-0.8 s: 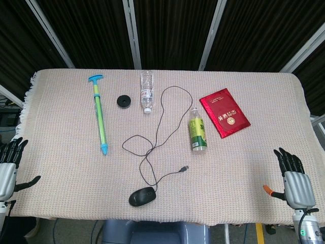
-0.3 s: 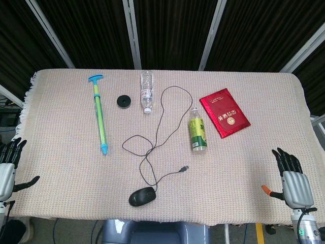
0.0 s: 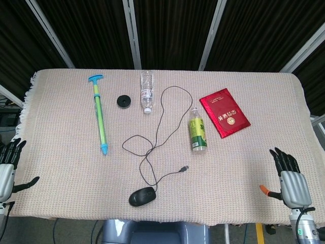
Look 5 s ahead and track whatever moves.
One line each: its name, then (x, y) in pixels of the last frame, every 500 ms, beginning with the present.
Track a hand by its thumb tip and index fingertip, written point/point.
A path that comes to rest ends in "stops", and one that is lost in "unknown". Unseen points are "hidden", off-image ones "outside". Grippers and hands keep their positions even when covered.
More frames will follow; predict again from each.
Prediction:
black mouse cable USB plug: (184, 169) (184, 169) (184, 169) (184, 169) (184, 169) (184, 169) (184, 169) (184, 169) (184, 171) (186, 169) (193, 160)
right robot hand: (260, 186)/(270, 150) (247, 176)/(248, 150) (216, 177)/(215, 159) (200, 174)/(197, 160) (193, 174)/(189, 162) (188, 176)/(184, 166) (187, 174)/(182, 164) (187, 173)/(182, 165) (186, 174)/(182, 168) (187, 171)/(184, 166) (192, 164)/(192, 159)

